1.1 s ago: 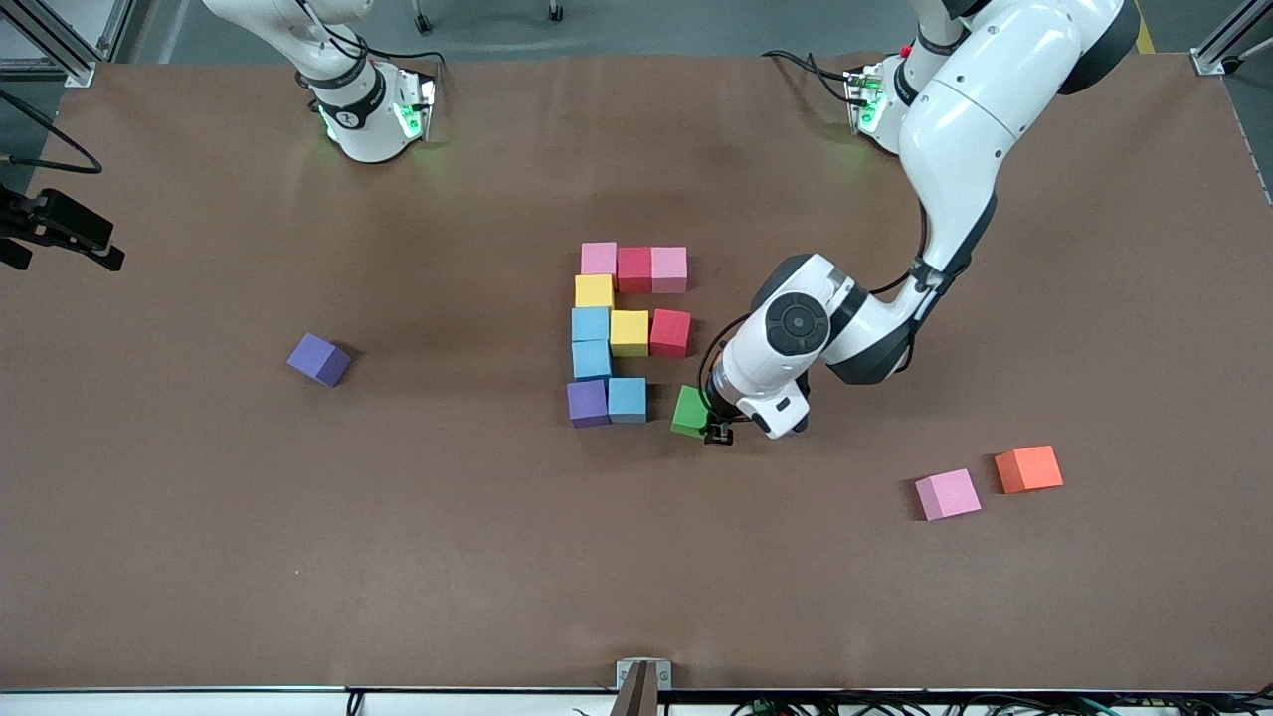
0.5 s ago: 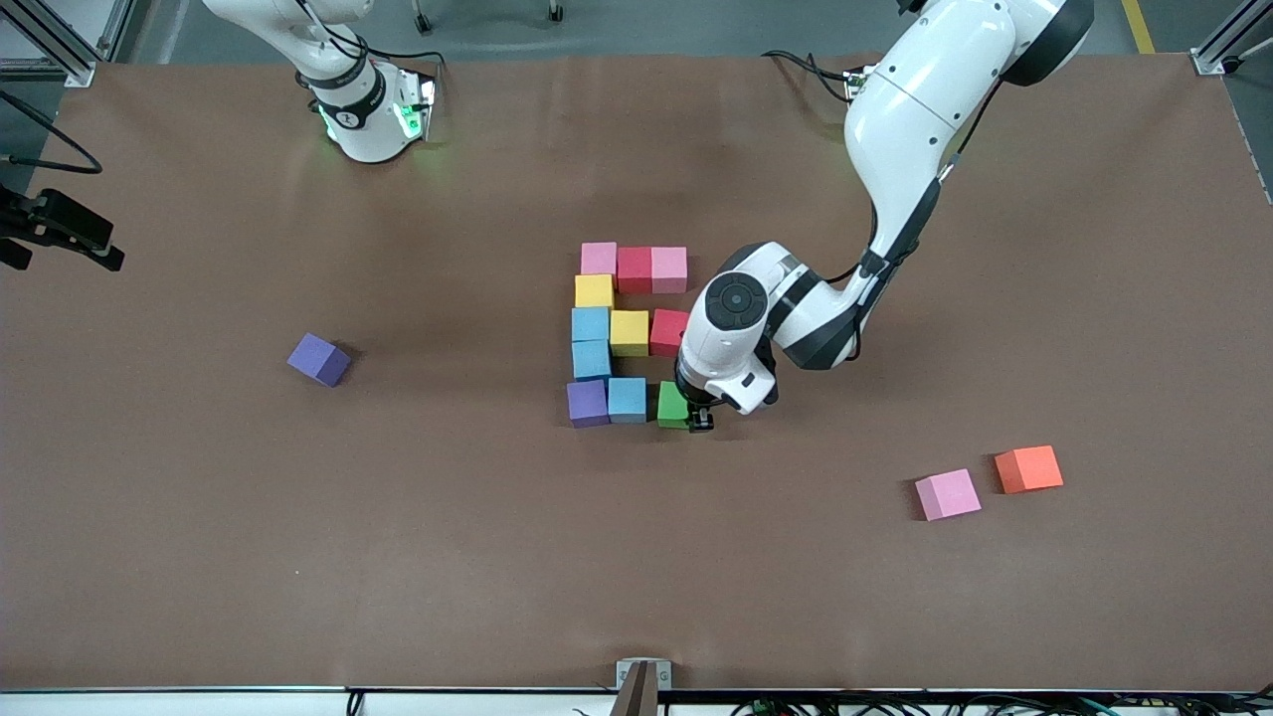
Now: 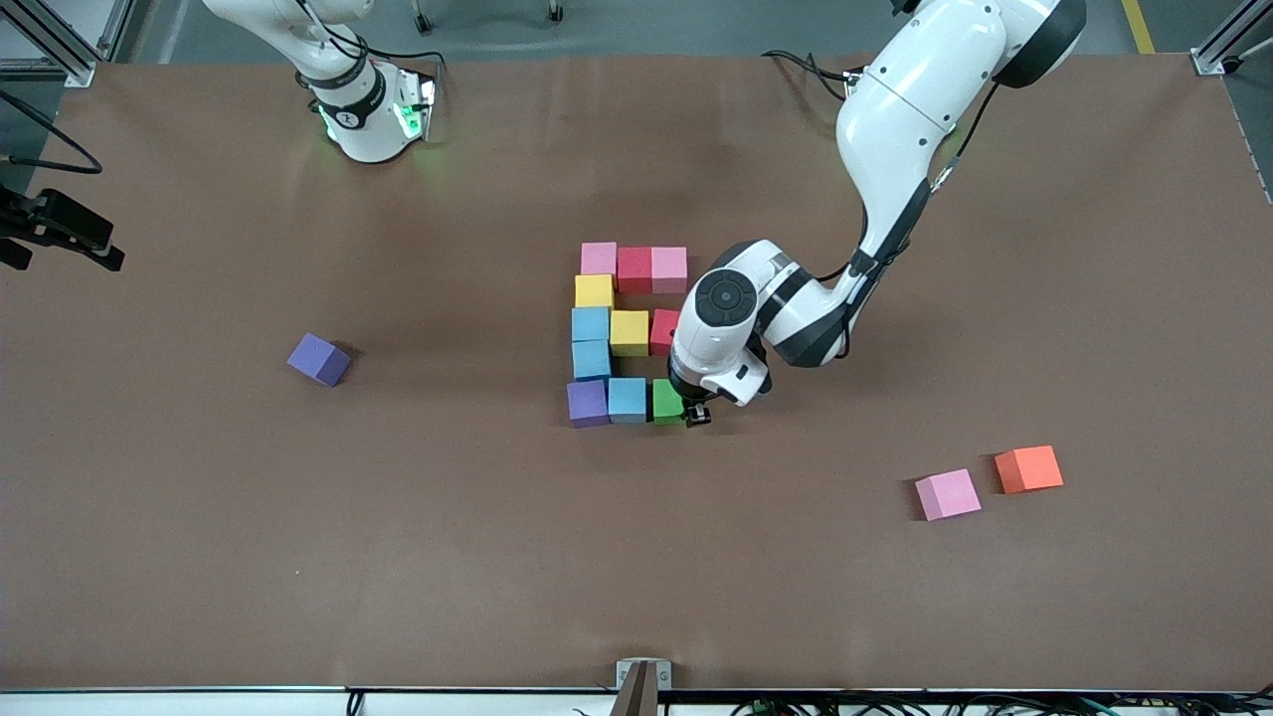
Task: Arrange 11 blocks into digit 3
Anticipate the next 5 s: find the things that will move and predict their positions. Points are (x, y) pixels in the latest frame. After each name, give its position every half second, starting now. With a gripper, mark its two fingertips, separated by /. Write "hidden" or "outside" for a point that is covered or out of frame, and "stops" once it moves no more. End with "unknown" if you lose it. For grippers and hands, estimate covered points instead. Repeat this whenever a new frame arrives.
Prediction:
robot's left gripper: (686, 417)/(679, 387) (680, 414)/(674, 385) (679, 415)/(672, 383) (681, 434)/(672, 385) (682, 447)/(672, 395) (694, 445)/(695, 390) (774, 422)/(817, 375) (889, 362)/(963, 340) (1013, 270)/(1105, 268) (1048, 225)/(1133, 224) unknown

